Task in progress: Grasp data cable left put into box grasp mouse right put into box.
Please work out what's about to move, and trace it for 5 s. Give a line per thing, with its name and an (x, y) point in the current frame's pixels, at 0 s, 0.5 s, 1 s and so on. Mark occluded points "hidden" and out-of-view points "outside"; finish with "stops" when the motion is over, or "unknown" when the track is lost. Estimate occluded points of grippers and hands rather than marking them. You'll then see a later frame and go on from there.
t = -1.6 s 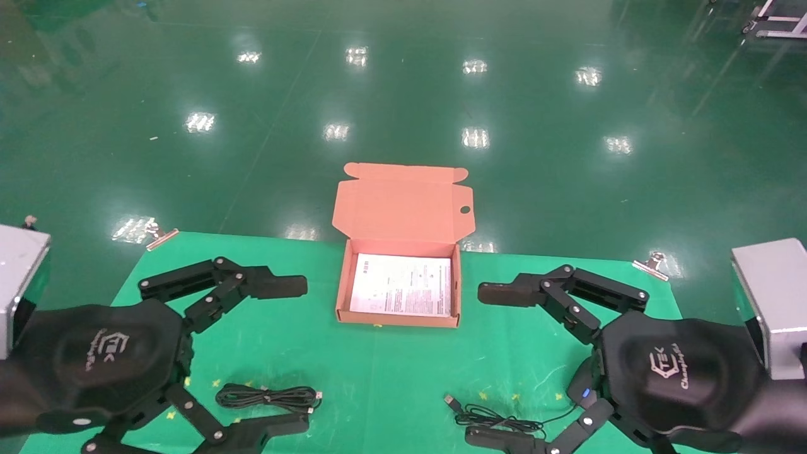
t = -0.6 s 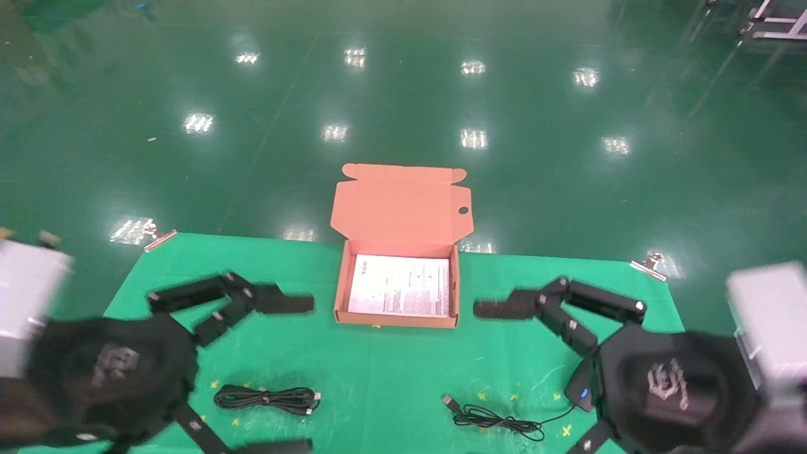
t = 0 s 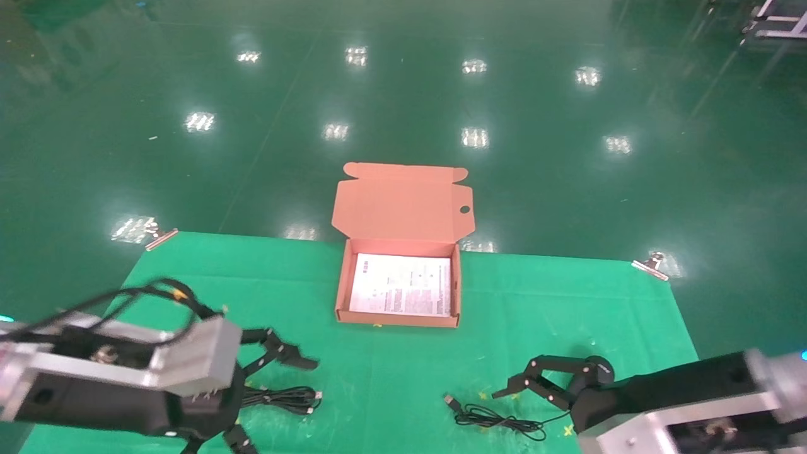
coiled black data cable: (269, 399) (269, 399) (269, 399) (269, 399) (269, 399) (269, 399) (269, 399) (270, 398) (268, 394) (266, 391) (254, 312)
black wired mouse: (590, 382) (590, 382) (590, 382) (590, 382) (590, 382) (590, 382) (590, 382) (590, 382) (591, 380) (593, 377) (524, 292)
robot's left gripper: (294, 416) (271, 408) (266, 405) (272, 402) (268, 394) (268, 393) (271, 394) (272, 395) (272, 395) (268, 386) (249, 333)
robot's right gripper: (547, 441) (570, 421) (561, 426) (537, 433) (531, 426) (530, 427) (529, 427) (527, 427) (528, 427) (546, 400) (564, 306)

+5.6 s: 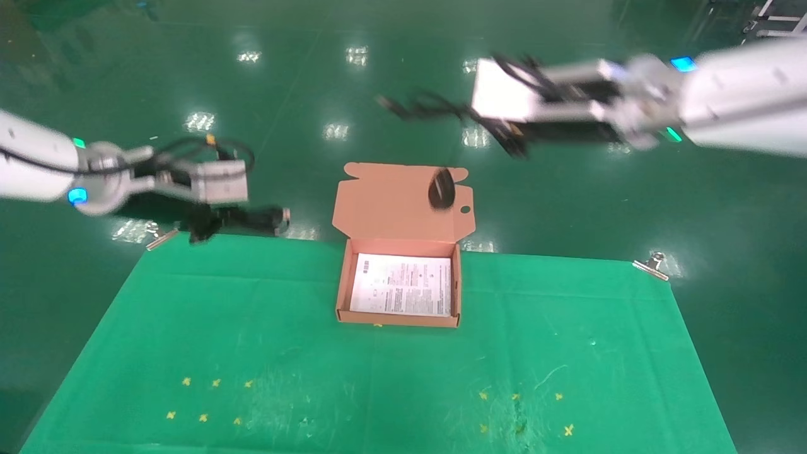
coiled black data cable: (240, 218) (246, 158) (237, 155) (189, 174) (174, 177) (174, 177) (174, 177) (267, 203) (361, 230) (388, 231) (398, 265)
black wired mouse: (441, 189) (428, 162) (424, 178) (375, 244) (368, 280) (384, 288) (396, 293) (395, 293) (395, 294) (395, 294) (397, 300)
robot's left gripper: (236, 213) (253, 145) (229, 150) (172, 168) (166, 171) (166, 172) (170, 174) (281, 202) (358, 224) (392, 231) (395, 229)
robot's right gripper: (479, 115) (429, 63) (416, 94) (381, 168) (403, 221) (418, 235) (437, 223) (539, 206) (570, 210) stops

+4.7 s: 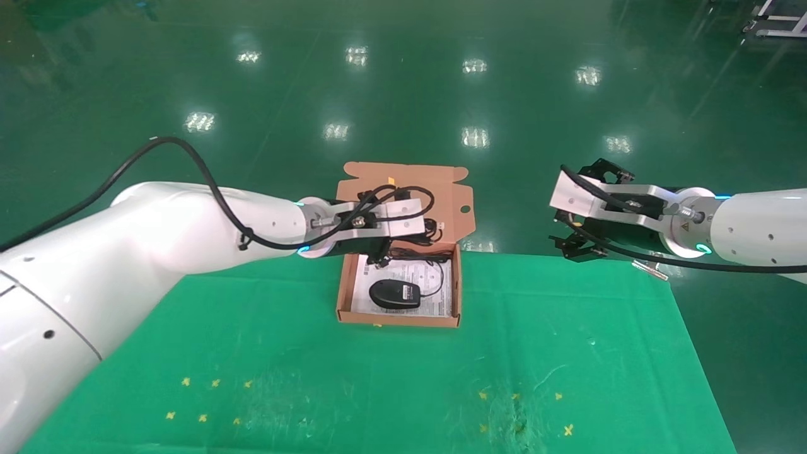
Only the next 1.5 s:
coiled black data cable: (398, 232) (399, 277) stops
robot's left gripper: (397, 228) (390, 222) (340, 147) (346, 215)
robot's right gripper: (571, 211) (571, 208) (568, 157) (536, 242)

